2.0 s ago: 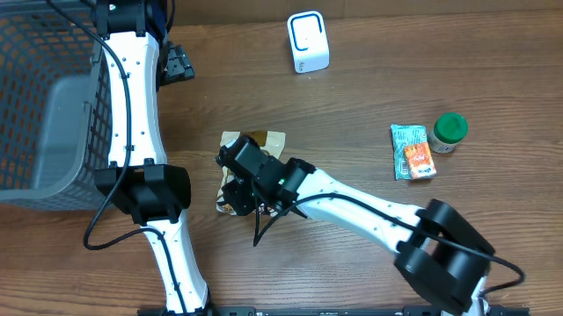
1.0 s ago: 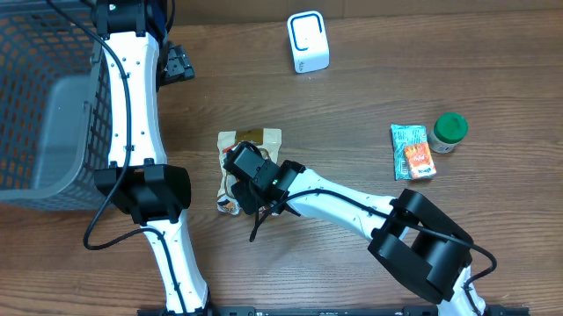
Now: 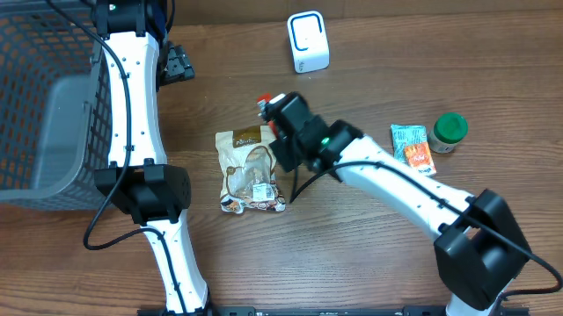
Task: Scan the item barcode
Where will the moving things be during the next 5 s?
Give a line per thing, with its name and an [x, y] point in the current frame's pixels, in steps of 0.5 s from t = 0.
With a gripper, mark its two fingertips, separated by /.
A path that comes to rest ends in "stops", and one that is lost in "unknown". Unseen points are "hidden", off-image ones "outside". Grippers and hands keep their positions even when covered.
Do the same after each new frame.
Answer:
red stick packet: [270, 119] [308, 56] [335, 13] [333, 26] [332, 39] [331, 46] [333, 43] [348, 22] [366, 74] [379, 162] [379, 162]
robot's right gripper: [283, 146]/[283, 146] [309, 69]/[309, 69] [342, 23]/[342, 23] [333, 50]/[333, 50] [339, 53]/[339, 53] [344, 55]/[344, 55] [345, 55]/[345, 55] [359, 18]/[359, 18] [372, 115]/[372, 115] [378, 163]/[392, 161] [341, 156]/[362, 157]

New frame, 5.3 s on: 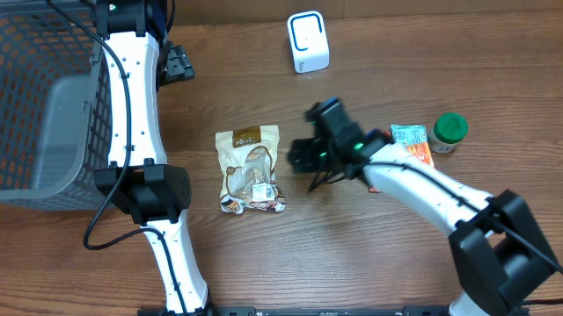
beige snack pouch: [250, 169] [250, 169] [250, 169] [250, 169] [250, 169] [250, 169] [260, 173] [293, 180] [304, 183] [301, 174] [297, 163]
robot's left gripper: [134, 94]/[178, 79] [134, 94]/[178, 79] [143, 75]/[185, 57] [191, 88]/[230, 73] [179, 138]/[227, 125] [209, 160]/[221, 157] [250, 170]/[255, 169] [292, 179]/[297, 180] [279, 189]/[297, 190] [269, 214]/[288, 215] [260, 192]/[279, 195]
robot's right gripper: [287, 160]/[311, 158] [286, 184]/[324, 177] [319, 180]/[360, 179] [319, 179]/[359, 178] [318, 179]/[359, 178] [316, 176]/[357, 175] [317, 176]/[358, 177] [337, 150]/[377, 157] [345, 148]/[385, 155] stops

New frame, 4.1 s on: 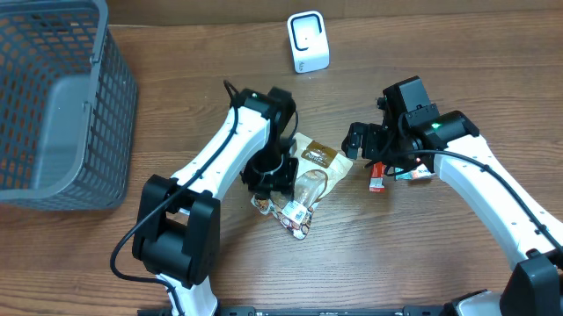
beige snack pouch: [304, 183] [299, 171] [295, 160] [297, 161] [299, 165] [301, 171] [302, 177] stops
robot's left gripper: [273, 199]/[291, 200] [268, 212]/[287, 213] [254, 183]/[273, 187] [268, 140]/[280, 142] [287, 155]/[294, 155] [289, 169]/[301, 174] [249, 163]/[269, 163] [210, 163]/[241, 156] [234, 194]/[262, 185] [251, 197]/[276, 190] [255, 195]/[278, 187]
robot's right gripper: [345, 148]/[384, 155] [345, 147]/[384, 155] [344, 147]/[384, 154] [344, 147]/[383, 155] [344, 148]/[384, 155] [344, 148]/[384, 156] [341, 152]/[380, 155] [343, 159]/[382, 158] [339, 161]/[376, 154] [333, 160]/[368, 151] [319, 166]/[352, 153]

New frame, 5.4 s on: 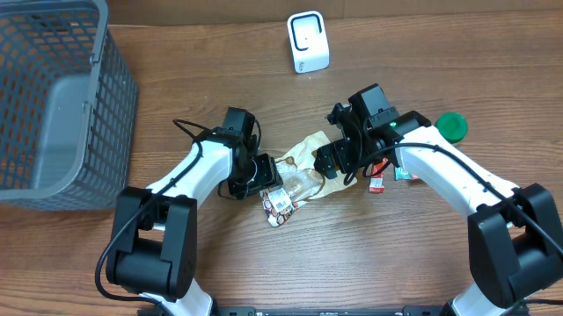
beige snack pouch: [302, 177] [304, 178] [304, 172] [309, 165] [313, 163] [315, 165] [315, 166] [309, 166] [301, 167] [299, 168] [293, 161]
robot's left gripper: [259, 191]/[280, 184] [269, 191]/[280, 187] [266, 180]/[273, 178] [275, 161]/[279, 159] [263, 169]/[293, 162] [262, 179]/[297, 169] [261, 182]/[296, 171] [265, 181]/[296, 171] [273, 178]/[283, 174] [272, 177]/[272, 177] [262, 163]/[262, 163]
robot's right gripper: [318, 168]/[350, 154] [320, 175]/[353, 161] [322, 171]/[353, 162] [339, 154]/[366, 156] [337, 156]/[364, 157] [335, 150]/[364, 149] [322, 162]/[354, 161] [308, 172]/[338, 174] [305, 178]/[336, 180] [311, 177]/[341, 179] [325, 159]/[354, 163]

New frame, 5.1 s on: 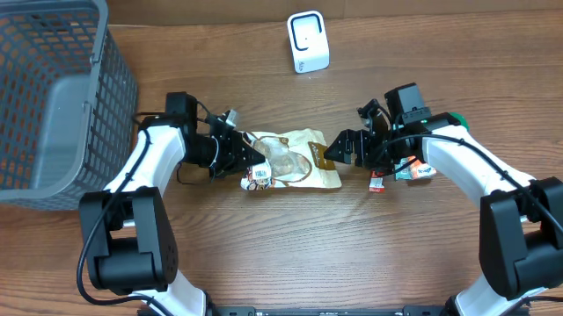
beige snack pouch: [291, 160] [302, 162] [302, 160] [300, 157] [300, 158] [300, 151] [307, 110] hidden hidden hidden [310, 32]
robot's left gripper: [263, 161]/[263, 161] [270, 162]/[270, 162] [271, 161]/[271, 161] [266, 160]/[270, 157] [238, 154]/[252, 148] [183, 134]/[206, 128] [159, 134]/[201, 125] stops
robot's right gripper: [327, 157]/[355, 163] [324, 152]/[347, 163] [312, 157]/[331, 164] [314, 160]/[319, 161] [314, 161]/[318, 161] [314, 162]/[319, 161] [317, 127]/[322, 125] [318, 34]/[325, 25] [314, 4]/outside [309, 15]/[314, 7] [310, 32]/[315, 25]

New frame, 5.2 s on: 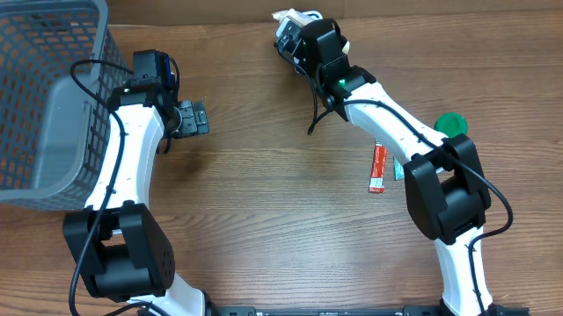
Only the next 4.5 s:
beige snack pouch: [310, 32] hidden hidden [347, 123] [345, 156] [332, 164] stops
robot's right gripper: [310, 40]/[315, 33] [305, 32]/[310, 25] [323, 13]/[332, 8] [354, 135]/[361, 132] [354, 151]/[391, 136] [367, 126]/[410, 116] [367, 126]/[410, 116] [376, 107]/[425, 97] [478, 141]/[553, 132] [503, 202]/outside

